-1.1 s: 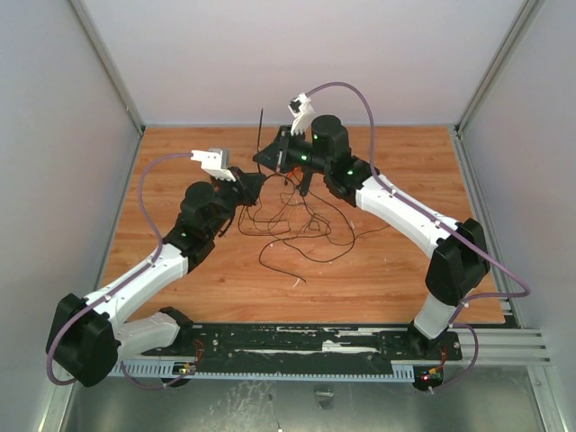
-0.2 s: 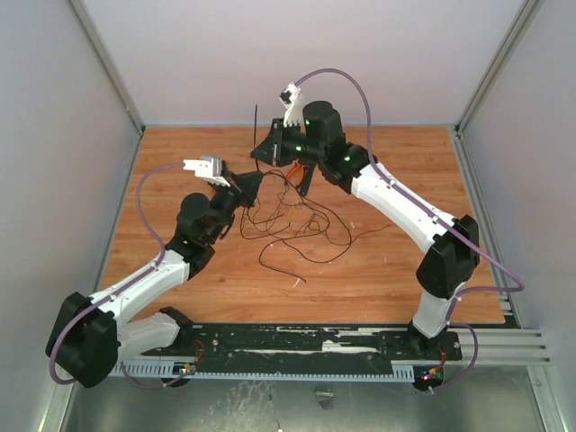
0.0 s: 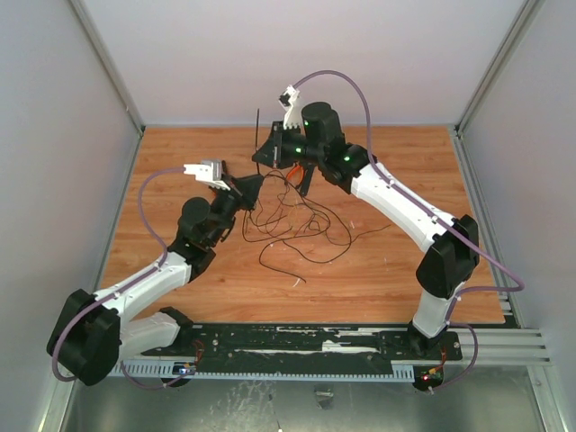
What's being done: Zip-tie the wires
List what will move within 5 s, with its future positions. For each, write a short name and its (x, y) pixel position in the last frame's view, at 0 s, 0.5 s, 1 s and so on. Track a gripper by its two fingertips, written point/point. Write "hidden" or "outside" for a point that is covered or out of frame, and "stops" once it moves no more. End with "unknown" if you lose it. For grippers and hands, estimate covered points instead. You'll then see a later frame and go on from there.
black zip tie: (257, 143) (258, 145) (260, 144) (276, 118) (290, 108) (300, 141) (315, 153) (332, 151) (339, 151) (350, 158) (350, 158)
bundle of thin dark wires: (301, 225) (301, 228) (300, 228) (297, 213) (297, 208) (300, 222) (308, 225) (318, 222) (319, 217) stops
left gripper: (260, 174)/(264, 178) (264, 180)/(268, 185) (267, 187)/(271, 192) (276, 211)/(279, 216) (278, 223)/(281, 229) (250, 199)/(265, 206) (234, 190)/(259, 198) (235, 192)/(261, 201) (237, 195)/(264, 203) (230, 195)/(257, 200) (202, 194)/(229, 191)
right gripper: (252, 159)/(254, 156) (252, 158)/(254, 154) (254, 153)/(256, 150) (268, 128)/(269, 124) (282, 118)/(284, 113) (293, 150)/(296, 146) (309, 160)/(311, 156) (327, 153)/(329, 150) (340, 149)/(341, 142) (372, 168)/(368, 153) (395, 216)/(398, 196)

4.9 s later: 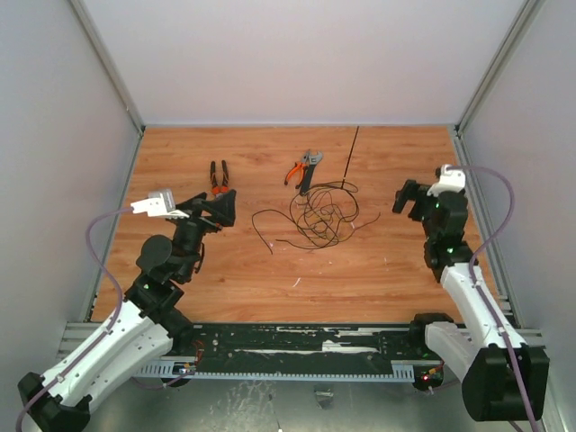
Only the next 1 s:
left gripper: (206, 193)/(235, 191) (179, 199)/(201, 191) (173, 205)/(188, 201)
right gripper: (395, 212)/(398, 193) (394, 233)/(400, 212) (392, 233)/(400, 211)

